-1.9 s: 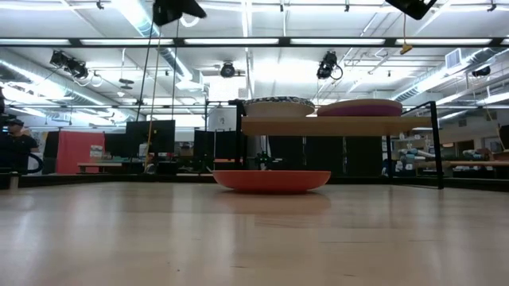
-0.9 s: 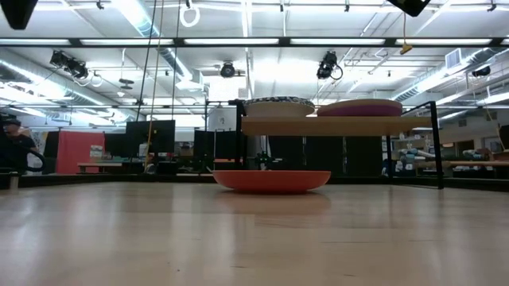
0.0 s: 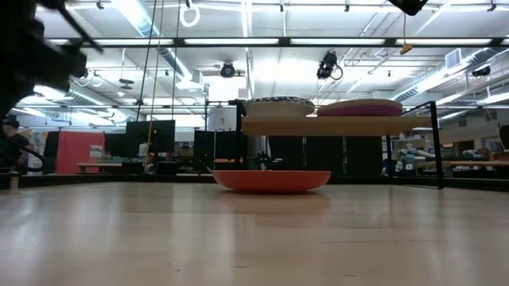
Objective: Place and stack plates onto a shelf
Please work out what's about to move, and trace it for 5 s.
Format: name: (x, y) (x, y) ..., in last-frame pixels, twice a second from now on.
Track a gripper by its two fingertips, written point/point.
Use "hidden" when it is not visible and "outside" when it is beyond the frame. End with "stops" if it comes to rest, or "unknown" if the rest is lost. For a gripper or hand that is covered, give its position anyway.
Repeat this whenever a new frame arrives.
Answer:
pink plate: hidden hidden hidden hidden (3, 183) (48, 195) (193, 145) (242, 102) (258, 71) (265, 57) (268, 53)
robot's left gripper: outside outside outside outside outside outside (160, 142)/(161, 141) (196, 97)/(197, 97) (202, 85)/(203, 85) (212, 72)/(212, 72) (213, 69)/(213, 69)
robot's right gripper: outside outside outside outside outside outside outside outside/(334, 6) (311, 5)/(314, 12) (303, 18)/(307, 24) (298, 23)/(303, 29)

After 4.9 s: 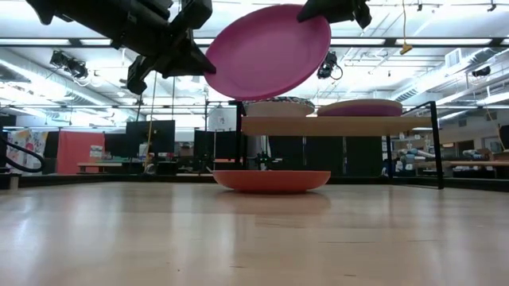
pink plate: (267, 52) (269, 55) (270, 56) (272, 49) (285, 29) (314, 15) (349, 32) (359, 61) (355, 86) (356, 95) (357, 96)
robot's left gripper: (213, 69)/(213, 69) (213, 68)/(214, 68) (214, 69)/(216, 67) (215, 71)/(222, 64) (218, 72)/(230, 60) (216, 78)/(227, 67) stops
robot's right gripper: (299, 22)/(303, 28) (300, 30)/(301, 32) (300, 32)/(302, 33) (300, 31)/(301, 32) (312, 21)/(313, 23) (340, 6)/(341, 7) (377, 21)/(378, 21) (389, 52)/(390, 53) (380, 78)/(381, 78) (381, 87)/(383, 88) (379, 87)/(384, 88)

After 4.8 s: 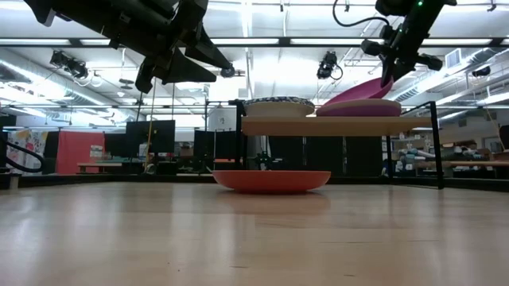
robot's right gripper: (381, 87)/(383, 88) (376, 86)/(387, 89) (374, 86)/(388, 89) (371, 77)/(384, 81) (369, 50)/(378, 60) (383, 13)/(385, 34) outside outside outside outside outside

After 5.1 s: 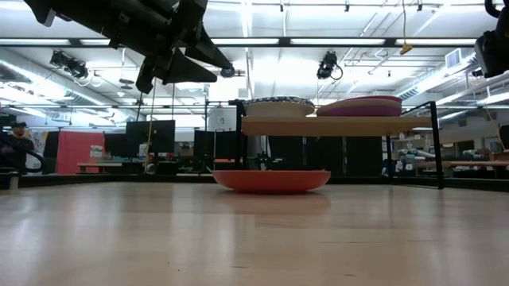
white bowl with patterned rim: hidden hidden (497, 178) (469, 163) (380, 127) (304, 109) (288, 106) (286, 106) (283, 106) stops
robot's left gripper: (217, 77)/(229, 66) (217, 77)/(229, 66) (217, 77)/(229, 66) (217, 77)/(229, 66) (220, 75)/(231, 62) (227, 78)/(238, 59) (215, 105)/(227, 85) (211, 110)/(224, 89) (215, 104)/(221, 94) (217, 100)/(218, 99) (218, 100)/(218, 99)
robot's right gripper: outside outside outside outside (399, 100)/(398, 100) (345, 94)/(344, 94) (345, 97)/(344, 96) (338, 95)/(337, 95) (333, 94)/(332, 93) (332, 93)/(330, 92) (338, 95)/(326, 90)

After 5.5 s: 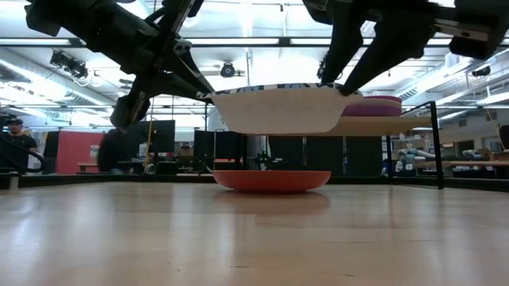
white bowl with patterned rim: (282, 107) (282, 119) (312, 35) (312, 17) (292, 45) (275, 75) (270, 89) (273, 94) stops
robot's left gripper: (217, 100)/(218, 99) (218, 99)/(218, 99) (246, 48)/(246, 48) (272, 28)/(272, 28) (261, 41)/(261, 41) (240, 73)/(240, 73) (240, 78)/(240, 78) (245, 85)/(245, 85) (242, 87)/(246, 83) (244, 88)/(252, 79) (238, 94)/(246, 86)
robot's right gripper: (344, 93)/(326, 86) (369, 53)/(352, 46) (427, 49)/(415, 45) (437, 80)/(428, 76) (426, 120)/(418, 116) (415, 125)/(407, 121) (411, 126)/(404, 122) stops

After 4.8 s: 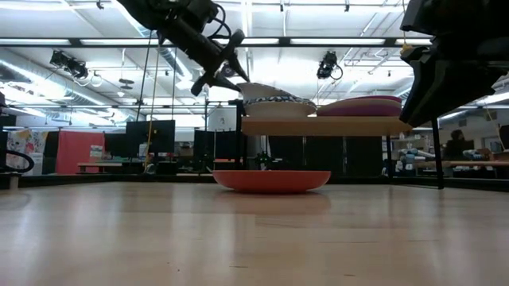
robot's left gripper: (241, 90)/(249, 81) (233, 93)/(241, 85) (227, 100)/(235, 94) (225, 94)/(234, 88) (206, 90)/(215, 83) (194, 131)/(205, 124) (190, 156)/(201, 148) (199, 160)/(211, 151) (205, 186)/(218, 177) (209, 190)/(221, 182) (212, 189)/(215, 187)
robot's right gripper: (411, 125)/(403, 121) (411, 125)/(403, 121) (408, 123)/(401, 120) (407, 122)/(400, 119) (407, 121)/(399, 118) (406, 121)/(398, 118) stops

